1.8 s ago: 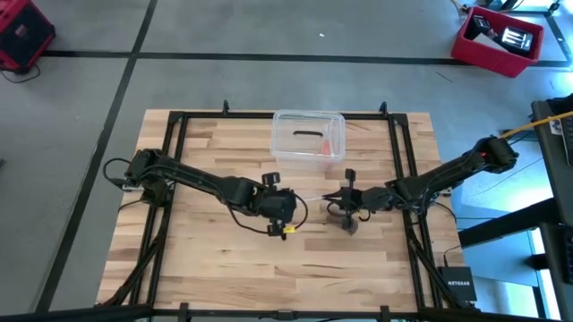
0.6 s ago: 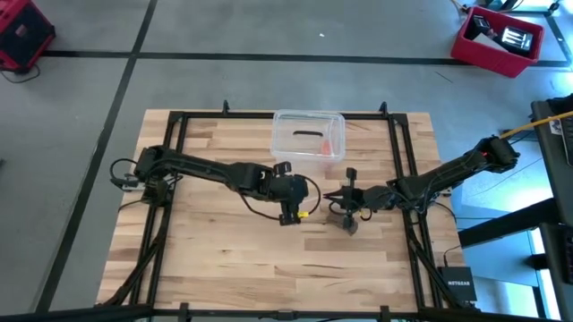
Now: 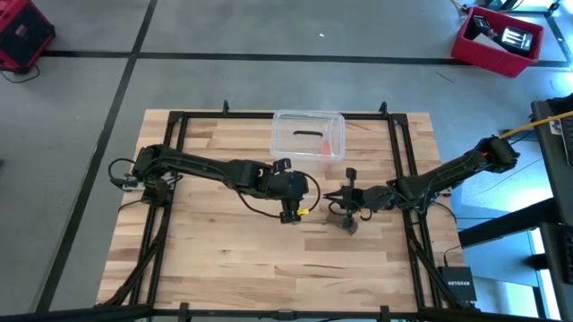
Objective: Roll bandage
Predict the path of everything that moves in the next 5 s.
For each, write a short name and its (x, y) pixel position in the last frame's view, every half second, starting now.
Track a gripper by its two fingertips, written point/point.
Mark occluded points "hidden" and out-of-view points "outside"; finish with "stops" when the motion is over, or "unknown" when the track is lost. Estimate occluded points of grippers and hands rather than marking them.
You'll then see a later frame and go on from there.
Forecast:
robot's left gripper: (300, 185)/(302, 197) (299, 186)/(300, 197) (299, 192)/(300, 201) (301, 194)/(301, 194) (304, 193)/(304, 194) (305, 195)/(305, 195) (305, 182)/(305, 182) (314, 207)/(314, 207) stops
robot's right gripper: (324, 196)/(324, 195) (324, 196)/(324, 195) (323, 196)/(323, 195) (328, 193)/(329, 187) (312, 209)/(310, 199) (310, 206)/(308, 198) (312, 222)/(309, 215) (309, 230)/(308, 222) (311, 232)/(310, 225) (321, 230)/(319, 217) (342, 228)/(342, 211)

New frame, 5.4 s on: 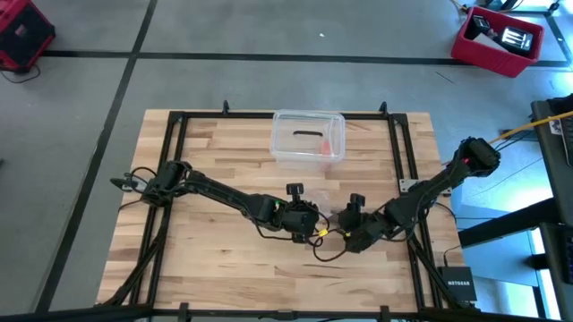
brown bandage roll: (343, 221) (341, 220) (341, 220) (340, 219) (344, 223) (341, 214) (342, 213) (341, 211) (345, 200) (347, 192) (341, 199)
clear plastic bag: (317, 204) (317, 204) (317, 204) (317, 204) (320, 207) (326, 205) (330, 203) (329, 200) (327, 194) (328, 188) (336, 186)
robot's left gripper: (312, 207)/(312, 207) (312, 207)/(312, 207) (311, 207)/(311, 207) (312, 207)/(312, 207) (314, 209)/(314, 209) (327, 205)/(327, 206) (336, 203)/(336, 203) (334, 200)/(334, 200) (332, 201)/(332, 201) (323, 178)/(323, 178) (332, 185)/(332, 185)
robot's right gripper: (335, 230)/(338, 215) (333, 229)/(335, 214) (333, 225)/(336, 211) (333, 221)/(336, 209) (342, 225)/(342, 221) (336, 215)/(336, 210) (331, 223)/(332, 219) (333, 225)/(333, 221) (334, 209)/(335, 205) (346, 194)/(348, 189) (333, 209)/(334, 205)

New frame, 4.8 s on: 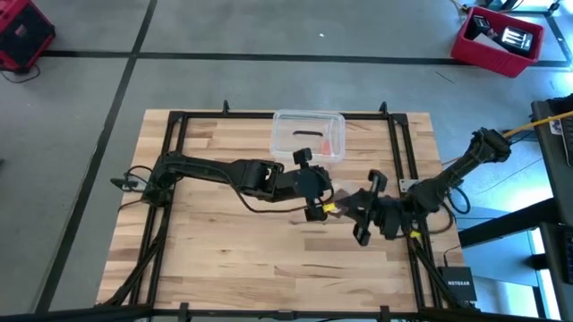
brown bandage roll: (342, 199) (340, 198) (336, 193) (334, 195) (334, 198) (332, 200) (331, 204) (328, 213) (325, 222) (321, 230) (317, 231)
clear plastic bag: (335, 185) (338, 186) (345, 185) (337, 172) (333, 170) (327, 174) (325, 178) (323, 188) (322, 200) (321, 212) (318, 213)
robot's left gripper: (330, 181)/(330, 181) (332, 185)/(332, 185) (335, 183)/(335, 183) (330, 182)/(330, 182) (329, 192)/(329, 192) (328, 195)/(328, 195) (320, 194)/(321, 194) (314, 202)/(314, 202) (314, 209)/(314, 209) stops
robot's right gripper: (337, 212)/(338, 207) (336, 209)/(337, 206) (323, 207)/(323, 204) (322, 205)/(322, 202) (323, 207)/(324, 205) (319, 214)/(319, 213) (320, 218)/(319, 216) (320, 229)/(320, 225) (324, 244)/(323, 240) (308, 245)/(307, 242) (309, 249)/(308, 245)

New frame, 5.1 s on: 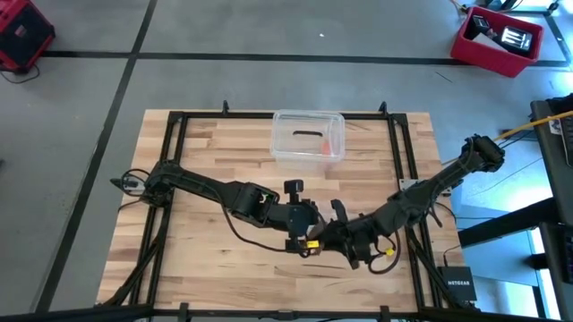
brown bandage roll: (316, 232) (321, 226) hidden hidden hidden hidden (309, 264) (306, 263) (303, 263) (302, 268) (302, 268)
clear plastic bag: (318, 213) (323, 201) (323, 208) (323, 214) (322, 221) (320, 240) (326, 246) (322, 248) (317, 250) stops
robot's left gripper: (315, 211)/(315, 211) (319, 219)/(319, 219) (314, 211)/(314, 211) (320, 218)/(320, 218) (309, 241)/(309, 241) (304, 249)/(304, 253) (287, 244)/(286, 254) (278, 237)/(278, 245) (287, 248)/(288, 255) (289, 247)/(289, 254) (295, 247)/(295, 251)
robot's right gripper: (309, 248)/(308, 245) (307, 238)/(306, 235) (317, 224)/(317, 220) (319, 216)/(319, 213) (311, 249)/(310, 245) (312, 258)/(311, 254) (307, 264)/(307, 261) (300, 258)/(300, 255) (298, 266)/(298, 262) stops

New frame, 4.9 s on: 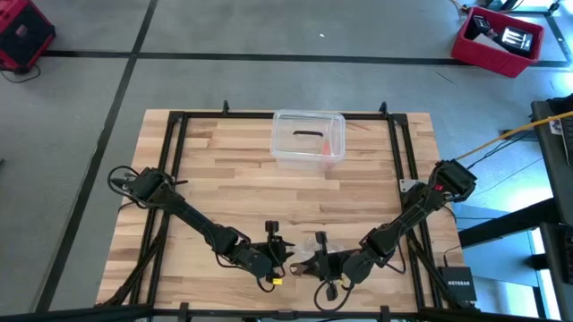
brown bandage roll: (302, 268) (303, 266) (306, 263) (306, 258) (311, 260) (310, 260) (310, 259) (310, 259) (309, 257) (304, 255) (304, 256)
clear plastic bag: (317, 252) (317, 256) (316, 261) (309, 258) (308, 259) (307, 259) (307, 259) (306, 258) (304, 257) stops
robot's left gripper: (295, 246)/(295, 252) (294, 259)/(294, 260) (293, 263)/(292, 264) (295, 260)/(295, 262) (294, 260)/(294, 261) (297, 259)/(297, 261) (293, 258)/(293, 261) (294, 256)/(294, 258) stops
robot's right gripper: (298, 270)/(298, 266) (298, 267)/(298, 263) (304, 267)/(303, 263) (303, 269)/(300, 255) (313, 272)/(310, 254) (304, 268)/(304, 251) (303, 259)/(303, 258) (303, 259)/(303, 259) (303, 263)/(303, 254) (291, 259)/(291, 250) (293, 257)/(293, 256)

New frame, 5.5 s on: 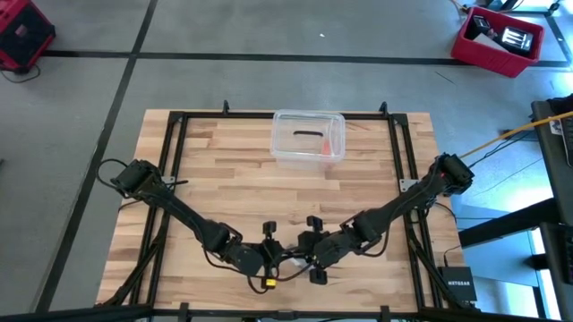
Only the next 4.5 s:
brown bandage roll: (304, 257) (304, 257) (304, 257) (310, 268) (312, 272) (312, 272) (312, 272) (311, 269) (309, 264) (313, 258)
clear plastic bag: (301, 258) (301, 258) (301, 258) (307, 267) (309, 271) (309, 271) (309, 271) (308, 268) (307, 263) (310, 255)
robot's left gripper: (295, 254)/(295, 254) (295, 253)/(295, 253) (294, 254)/(294, 254) (295, 254)/(295, 254) (297, 255)/(297, 257) (303, 257)/(302, 267) (305, 256)/(305, 266) (304, 259)/(304, 260) (303, 241)/(303, 242) (298, 232)/(298, 232)
robot's right gripper: (295, 258)/(295, 255) (296, 258)/(296, 250) (296, 255)/(296, 253) (302, 261)/(302, 259) (307, 267)/(307, 265) (307, 266)/(307, 264) (307, 265)/(307, 263) (307, 265)/(307, 262) (306, 260)/(306, 258) (318, 274)/(319, 272)

